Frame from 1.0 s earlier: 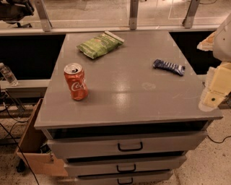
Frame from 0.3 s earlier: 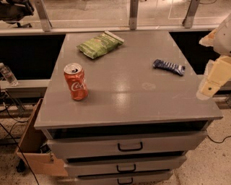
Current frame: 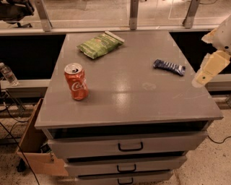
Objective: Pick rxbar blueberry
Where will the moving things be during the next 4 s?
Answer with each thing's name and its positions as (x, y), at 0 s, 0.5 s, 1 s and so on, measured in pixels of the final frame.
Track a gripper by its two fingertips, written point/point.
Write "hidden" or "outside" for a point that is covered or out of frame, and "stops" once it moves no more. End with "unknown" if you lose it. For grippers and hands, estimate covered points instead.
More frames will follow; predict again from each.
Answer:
blue snack bar: (169, 68) (169, 68) (169, 68) (169, 68) (169, 68) (169, 66) (170, 63) (169, 53) (169, 42)
robot gripper: (196, 85)/(199, 74) (186, 78)/(189, 69) (179, 75)/(183, 67) (173, 74)/(178, 66) (167, 73)/(173, 65) (166, 70)/(171, 63) (167, 65)/(171, 59) (167, 55)/(170, 47) (167, 46)/(170, 35)

